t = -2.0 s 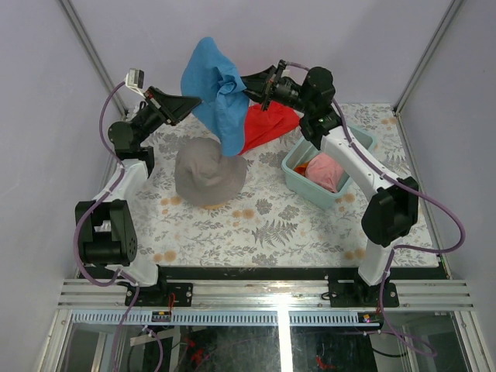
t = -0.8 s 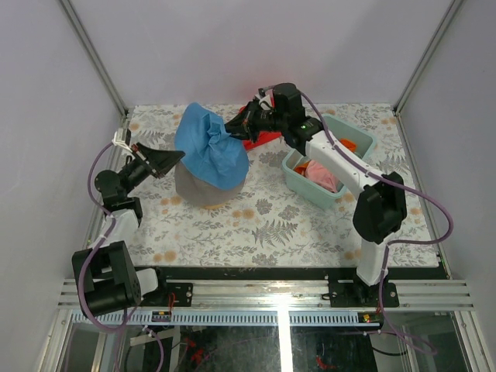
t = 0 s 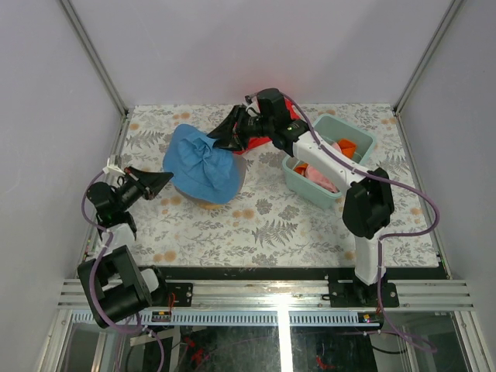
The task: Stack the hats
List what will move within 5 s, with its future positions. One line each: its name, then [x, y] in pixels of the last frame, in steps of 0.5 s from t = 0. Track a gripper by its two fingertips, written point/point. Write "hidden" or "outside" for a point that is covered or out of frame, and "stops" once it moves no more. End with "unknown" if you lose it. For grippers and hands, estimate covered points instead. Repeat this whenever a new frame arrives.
robot's left gripper: [171, 171]/[171, 171] [170, 176]/[170, 176] [170, 175]/[170, 175] [170, 175]/[170, 175] [169, 173]/[169, 173] [169, 174]/[169, 174] [171, 178]/[171, 178] [172, 181]/[172, 181] [173, 184]/[173, 184] [170, 181]/[170, 181] [167, 182]/[167, 175]
robot's right gripper: [207, 137]/[212, 145] [220, 124]/[231, 136] [241, 138]/[247, 145] [232, 134]/[236, 140] [216, 140]/[220, 146] [221, 145]/[221, 145] [221, 145]/[221, 145] [225, 156]/[225, 156] [229, 161]/[229, 161] [234, 164]/[239, 167] [241, 163]/[247, 165]

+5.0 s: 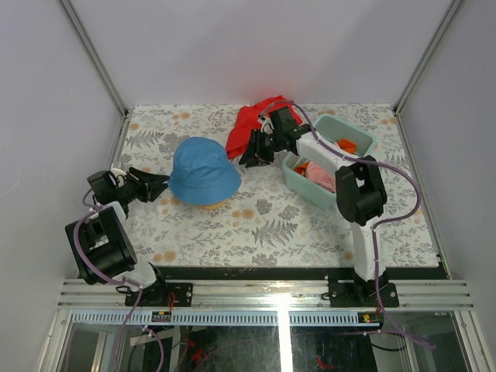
pink bucket hat: [325, 170] [325, 170] [324, 171] [322, 173] [324, 171] [327, 168] [330, 166] [327, 165] [327, 165] [327, 165] [327, 152]
orange hat: [324, 164] [324, 164] [322, 164] [319, 164] [317, 164] stops
robot's left gripper: [167, 182]/[167, 176] [140, 172]/[142, 163] [141, 168]/[142, 158] [142, 163]/[143, 152] [143, 162]/[144, 152] [165, 124]/[168, 115] [203, 113]/[206, 105] [203, 113]/[207, 106] [205, 117]/[208, 110] stops
robot's right gripper: [240, 163]/[247, 166] [276, 140]/[287, 142] [304, 153]/[327, 154] [302, 172]/[324, 173] [318, 177]/[318, 177] [327, 140]/[327, 140] [327, 139]/[327, 139] [322, 148]/[331, 148] [319, 150]/[333, 150] [317, 155]/[335, 155] [325, 157]/[325, 157]

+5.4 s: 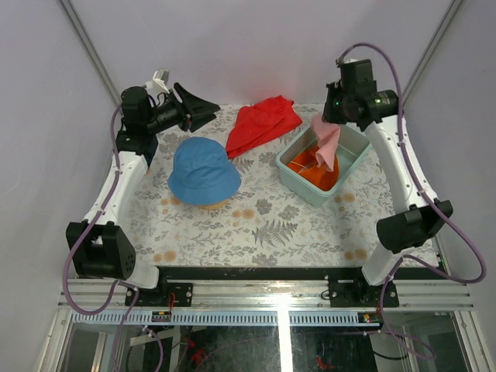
pink bucket hat: [326, 141] [309, 117] [292, 93] [290, 92] [294, 91] [277, 98] [253, 107] [245, 115] [238, 124] [224, 135] [212, 145]
robot's left gripper: [216, 114]/[218, 106] [245, 120]/[244, 110] [260, 123]/[255, 109] [275, 124]/[270, 109] [279, 115]/[274, 101] [276, 105]/[276, 105] [220, 82]/[220, 82] [220, 103]/[220, 103] [212, 117]/[212, 117] [197, 128]/[197, 128] [182, 138]/[182, 138]
robot's right gripper: [324, 118]/[324, 118] [304, 82]/[304, 82] [299, 65]/[299, 65] [298, 64]/[298, 64] [296, 64]/[296, 64] [297, 65]/[297, 65] [267, 77]/[267, 77] [260, 89]/[260, 89] [247, 107]/[247, 107] [236, 111]/[236, 111] [218, 127]/[218, 127]

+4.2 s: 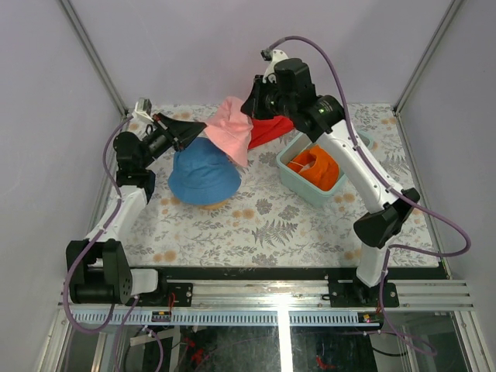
pink bucket hat: [230, 129] [219, 140] [209, 149] [205, 154] [202, 159] stops
robot's left gripper: [204, 122]/[204, 122] [188, 133]/[188, 133] [183, 144]/[183, 144] [182, 151]/[182, 151] [178, 169]/[178, 169] [176, 180]/[176, 180] [170, 169]/[170, 169] stops
robot's right gripper: [242, 108]/[242, 108] [227, 119]/[227, 119] [215, 127]/[215, 127] [212, 129]/[212, 129] [215, 146]/[215, 146] [210, 150]/[211, 149] [213, 140]/[226, 136] [251, 139]/[262, 140] [239, 154]/[244, 161] [237, 152]/[242, 159] [263, 173]/[265, 173]

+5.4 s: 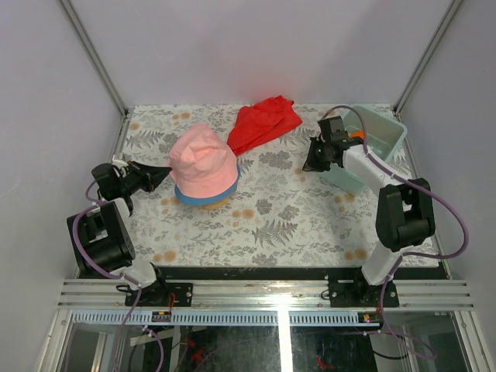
pink bucket hat: [203, 162] [203, 162] [203, 162] [203, 162] [203, 162] [203, 163] [205, 168] [206, 172] [206, 173] stops
robot's left gripper: [169, 167]/[169, 167] [170, 168]/[170, 168] [170, 168]/[170, 168] [170, 168]/[170, 168] [170, 167]/[170, 167] [170, 167]/[170, 167] [172, 173]/[172, 173] [178, 186]/[178, 186] [174, 179]/[174, 177] [156, 178]/[156, 170] [173, 206]/[171, 198]
robot's right gripper: [303, 169]/[304, 169] [258, 156]/[263, 161] [234, 151]/[237, 157] [232, 156]/[235, 162] [232, 161]/[237, 167] [228, 160]/[228, 161] [234, 173]/[234, 173] [235, 174]/[235, 174] [235, 176]/[236, 178] [233, 181]/[234, 182] [228, 188]/[230, 189]

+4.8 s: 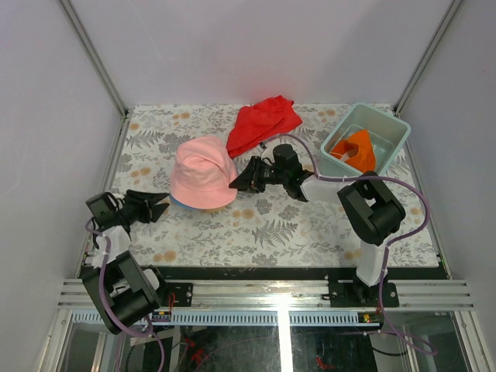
robot's left gripper: [168, 200]/[168, 193] [166, 191]/[165, 184] [152, 173]/[151, 166] [149, 165]/[146, 158] [155, 161]/[154, 153] [160, 172]/[159, 164] [166, 174]/[166, 167] [167, 171]/[167, 171] [167, 171]/[167, 171] [171, 175]/[171, 175] [173, 177]/[173, 177]
robot's right gripper: [230, 186]/[232, 188] [225, 192]/[227, 194] [224, 194]/[226, 196] [221, 191]/[223, 193] [220, 191]/[222, 193] [219, 190]/[221, 192] [219, 190]/[221, 192] [220, 191]/[222, 193] [245, 182]/[250, 185] [248, 170]/[253, 174] [243, 160]/[247, 163]

